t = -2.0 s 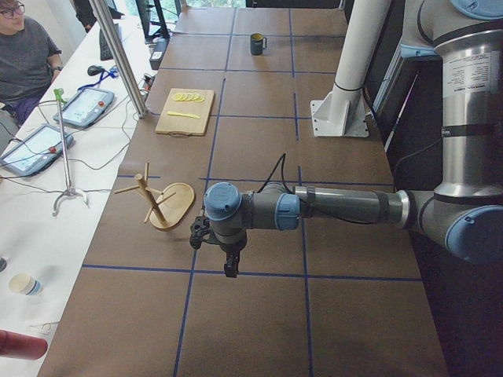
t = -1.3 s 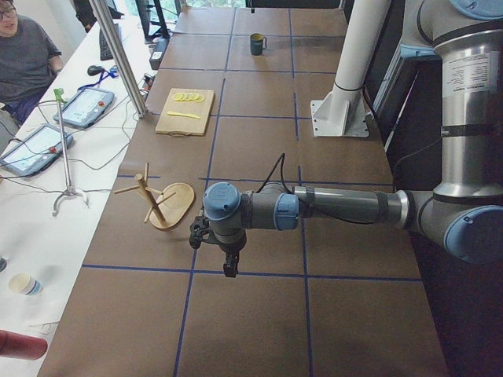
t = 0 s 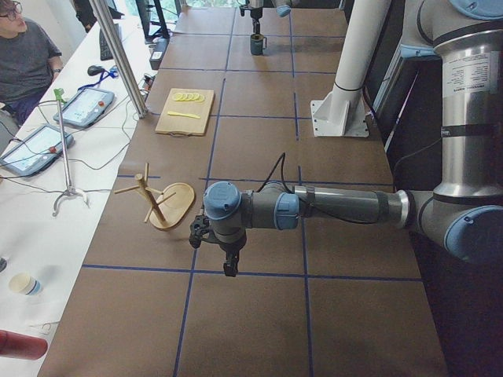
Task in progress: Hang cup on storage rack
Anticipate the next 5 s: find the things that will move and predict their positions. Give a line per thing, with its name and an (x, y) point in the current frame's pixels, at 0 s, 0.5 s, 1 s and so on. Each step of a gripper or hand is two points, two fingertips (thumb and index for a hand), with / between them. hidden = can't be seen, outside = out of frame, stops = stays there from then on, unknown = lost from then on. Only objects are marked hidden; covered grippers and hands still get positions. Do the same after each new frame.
dark teal mug: (258, 44) (257, 44) (256, 44) (252, 55) (248, 70) (246, 84) (249, 97) (251, 109) stops
robot's left gripper: (234, 271)/(239, 244) (235, 272)/(240, 244) (235, 271)/(240, 243) (235, 270)/(240, 243) (234, 269)/(240, 242) (235, 270)/(240, 242) (236, 270)/(240, 243) (237, 271)/(241, 243) (237, 271)/(241, 243) (234, 268)/(239, 241) (217, 250)/(226, 224)
robot's right gripper: (257, 36)/(255, 29) (259, 40)/(257, 35) (256, 39)/(256, 39) (247, 42)/(247, 41) (244, 60)/(245, 59) (251, 82)/(251, 81) (255, 100)/(255, 100) (256, 105)/(260, 103) (246, 94)/(257, 85) (232, 64)/(239, 56) (227, 33)/(229, 25)

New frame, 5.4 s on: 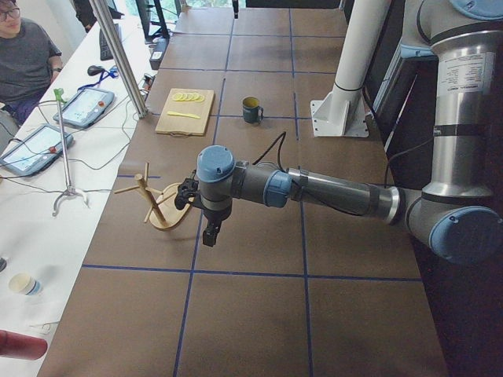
dark teal mug: (251, 110) (251, 110) (251, 110) (251, 110) (251, 110) (251, 110) (251, 110) (251, 110) (250, 109) (247, 106) (240, 100)
robot's left gripper: (212, 242)/(223, 217) (206, 205)/(224, 187) (218, 159)/(236, 147) (243, 125)/(257, 115) (263, 118)/(275, 109) (262, 118)/(273, 110) (257, 116)/(268, 108) (251, 115)/(262, 107) (252, 118)/(262, 110) (255, 114)/(258, 112) (254, 104)/(256, 102)
robot's right gripper: (236, 15)/(235, 7) (257, 2)/outside stops

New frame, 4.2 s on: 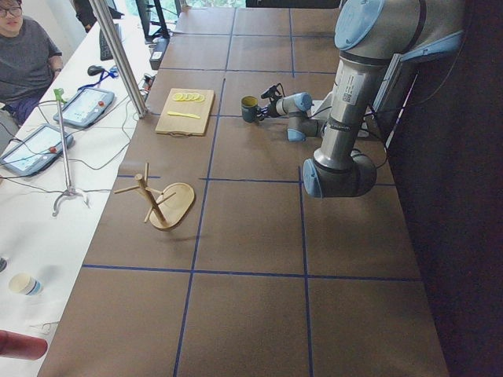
dark teal mug: (250, 109) (244, 103) (238, 97) (223, 91) (200, 87) (184, 84) (171, 100) (158, 117) (145, 134) (148, 143) (154, 151)
robot's left gripper: (254, 117)/(260, 111) (255, 111)/(257, 109) (250, 101)/(252, 98) (237, 98)/(238, 93) (211, 86)/(210, 82) (194, 82)/(192, 78) (174, 86)/(171, 83) (158, 107)/(155, 105) (155, 129)/(151, 127) (159, 139)/(155, 138) (165, 146)/(161, 144)

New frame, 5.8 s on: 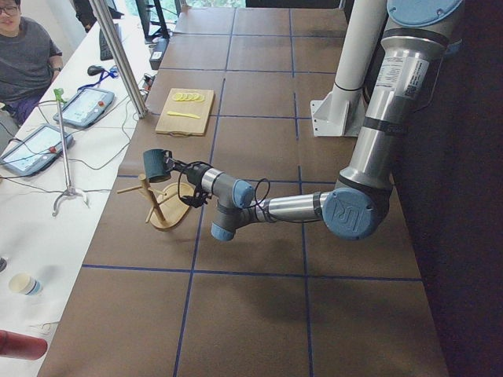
dark teal mug: (157, 166) (154, 168) (151, 171) stops
hand on the left: outside outside outside outside outside outside outside (7, 103)/(11, 109) (12, 104)/(16, 110) (20, 105)/(24, 112) (23, 97)/(27, 104)
robot's left gripper: (168, 160)/(164, 159) (168, 167)/(164, 166) (168, 168)/(163, 167) (176, 169)/(159, 165) (185, 170)/(170, 162) (214, 185)/(207, 166) (222, 214)/(227, 190) (201, 235)/(214, 215) (180, 258)/(199, 244) (201, 295)/(216, 274) (232, 299)/(240, 273)

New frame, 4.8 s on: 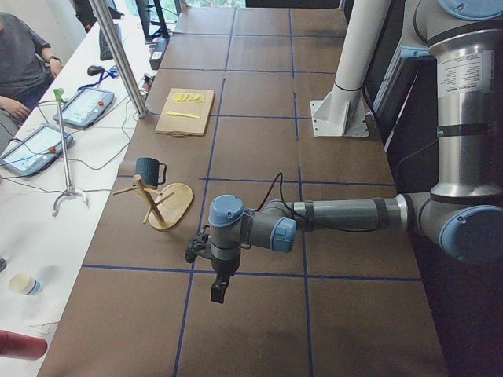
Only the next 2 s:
hand on the left: (24, 106)/(28, 113) (20, 84)/(24, 90) (16, 62)/(20, 67) (13, 50)/(17, 54) outside
hand on the right: (53, 75)/(58, 79) outside outside outside (7, 16)/(2, 10)
robot's left gripper: (221, 302)/(231, 276) (244, 290)/(245, 262) (239, 280)/(241, 251) (236, 270)/(239, 242) (236, 270)/(239, 242)

